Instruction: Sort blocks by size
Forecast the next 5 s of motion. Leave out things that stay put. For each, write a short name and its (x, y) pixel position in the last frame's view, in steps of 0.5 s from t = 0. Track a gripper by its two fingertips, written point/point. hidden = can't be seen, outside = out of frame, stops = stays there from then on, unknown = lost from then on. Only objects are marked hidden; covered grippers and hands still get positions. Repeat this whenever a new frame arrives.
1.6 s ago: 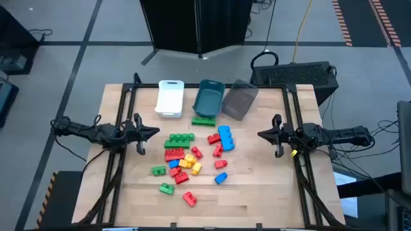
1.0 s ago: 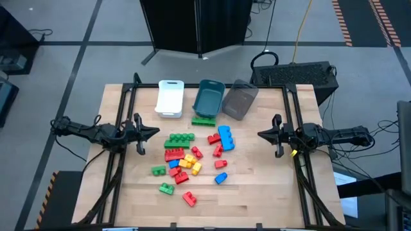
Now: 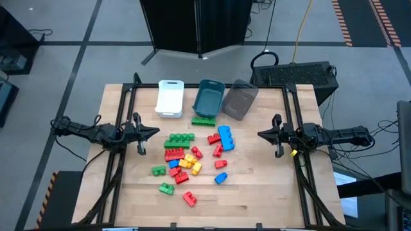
robot's left gripper: (160, 129)/(160, 129) (159, 129)/(159, 129) (162, 126)/(162, 128) (168, 126)/(170, 130) (177, 129)/(178, 134) (182, 130)/(182, 135) (175, 134)/(176, 140) (177, 131)/(179, 140) (178, 136)/(179, 144) (178, 135)/(178, 140) (177, 128)/(179, 132)
robot's right gripper: (258, 134)/(258, 134) (259, 133)/(259, 133) (261, 128)/(261, 128) (255, 130)/(255, 130) (249, 130)/(249, 130) (239, 127)/(241, 122) (226, 130)/(229, 125) (224, 132)/(227, 126) stops

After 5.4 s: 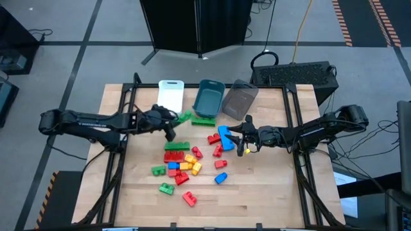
long green block: (182, 119) (166, 92) (169, 93) (169, 94) (169, 95) (168, 96) (168, 97) (168, 99) stops
robot's left gripper: (177, 117)/(179, 120) (161, 96)/(166, 97) (164, 97)/(168, 98) (164, 98)/(168, 98) (163, 97)/(167, 97) (163, 98)/(167, 98) (163, 98)/(167, 98) (162, 98)/(169, 98) (169, 95)/(176, 98) (167, 99)/(174, 102) (168, 103)/(173, 106)

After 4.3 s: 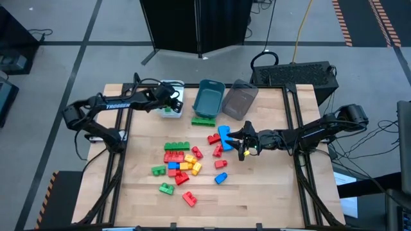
long green block: (168, 101) (166, 102) (165, 102) (164, 102) (164, 103) (164, 103) (160, 108) (158, 108) (167, 108) stops
robot's left gripper: (169, 98)/(176, 101) (169, 103)/(174, 106) (166, 97)/(171, 100) (174, 95)/(179, 99) (188, 115)/(189, 121) (192, 117)/(194, 129) (193, 117)/(195, 128) (195, 119)/(196, 130) (195, 124)/(197, 135) (197, 123)/(199, 134) (199, 122)/(201, 133)

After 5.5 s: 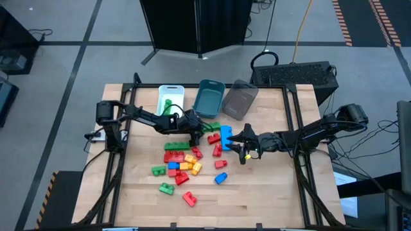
long green block: (208, 128) (208, 129) (212, 134) (216, 138) (219, 140) (219, 140) (219, 140) (219, 143) (219, 148) stops
robot's left gripper: (201, 124)/(202, 132) (201, 126)/(200, 131) (207, 130)/(207, 134) (210, 133)/(210, 136) (212, 136)/(212, 139) (212, 135)/(213, 139) (210, 136)/(212, 142) (211, 139)/(212, 154) (213, 141)/(212, 158) (213, 144)/(212, 154) (212, 142)/(212, 148)

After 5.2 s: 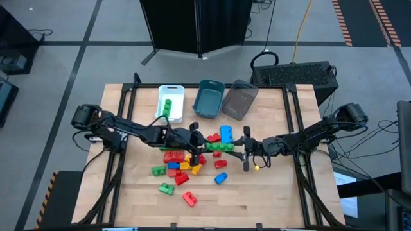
long green block: (167, 109) (167, 109) (167, 109) hidden hidden hidden (166, 109) (164, 107) (162, 106) stops
long green block: (219, 147) (201, 117) (180, 104) (177, 105) (175, 106) (172, 107) (172, 108) (170, 107) (168, 106) stops
robot's left gripper: (212, 142)/(212, 146) (191, 118)/(193, 122) (173, 109)/(176, 111) (168, 106)/(172, 107) (169, 110)/(173, 111) (169, 110)/(177, 112) (177, 105)/(184, 108) (174, 101)/(180, 105) (172, 97)/(178, 102) (168, 97)/(174, 102) (163, 98)/(169, 103)
robot's right gripper: (226, 151)/(226, 144) (227, 139)/(232, 130) stops

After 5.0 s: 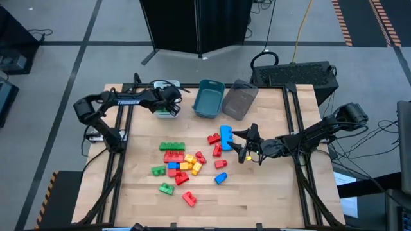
long blue block: (226, 138) (226, 138) (226, 138) (226, 137) (221, 140) (216, 143) (214, 144) (214, 144) (216, 144) (218, 145) (220, 147)
small red block: (214, 139) (214, 139) (214, 139) (214, 139) (209, 139) (205, 140) (203, 141) (204, 141) (205, 142) (205, 144) (206, 146)
small red block: (218, 151) (218, 151) (218, 151) (215, 150) (211, 153) (208, 156) stops
robot's left gripper: (163, 98)/(169, 103) (161, 97)/(168, 102) (166, 91)/(172, 96) (190, 113)/(195, 120) (198, 121)/(203, 128) (199, 122)/(203, 128) (199, 124)/(204, 131) (201, 131)/(205, 137) (208, 135)/(212, 142) (212, 136)/(215, 143) (213, 130)/(216, 137)
robot's right gripper: (227, 141)/(232, 133) (227, 141)/(232, 133) (231, 142)/(237, 136) (230, 148)/(237, 143) (225, 144)/(231, 140) (218, 148)/(224, 142) (210, 157)/(213, 147) (214, 155)/(217, 145) (221, 153)/(227, 146) (234, 149)/(233, 138) (236, 144)/(232, 134)

